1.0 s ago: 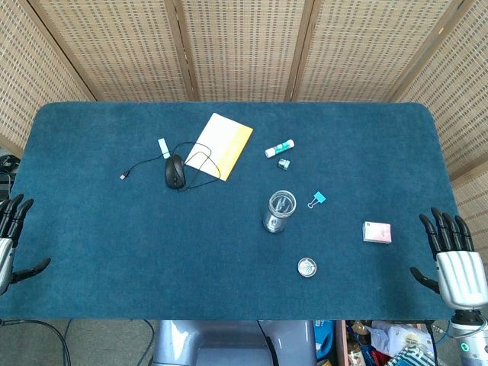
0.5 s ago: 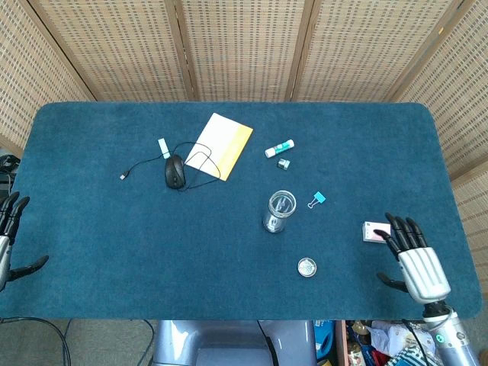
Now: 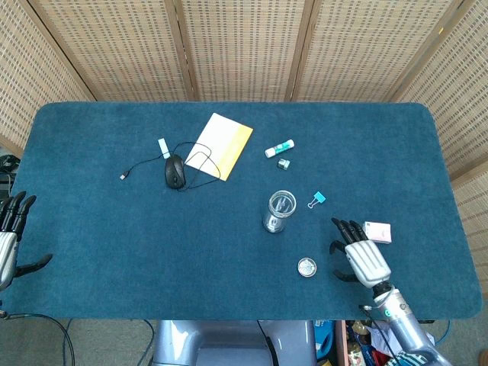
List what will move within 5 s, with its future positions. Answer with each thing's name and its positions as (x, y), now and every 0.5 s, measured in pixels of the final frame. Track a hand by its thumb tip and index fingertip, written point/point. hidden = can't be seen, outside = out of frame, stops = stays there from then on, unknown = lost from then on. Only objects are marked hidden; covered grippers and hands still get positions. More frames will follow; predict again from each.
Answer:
small round metal tea strainer: (307, 267) (307, 267) (307, 267) (307, 267) (307, 267) (308, 267) (328, 258) (333, 216) (303, 206) (279, 201) (280, 201)
right robot hand: (334, 271)/(331, 252) (319, 268)/(317, 255) (311, 272)/(308, 260) (306, 270)/(305, 261) (304, 269)/(305, 263) (306, 269)/(307, 263) (328, 259)/(329, 253) (334, 218)/(335, 212) (304, 207)/(303, 201) (279, 202)/(278, 196) (279, 201)/(279, 194)

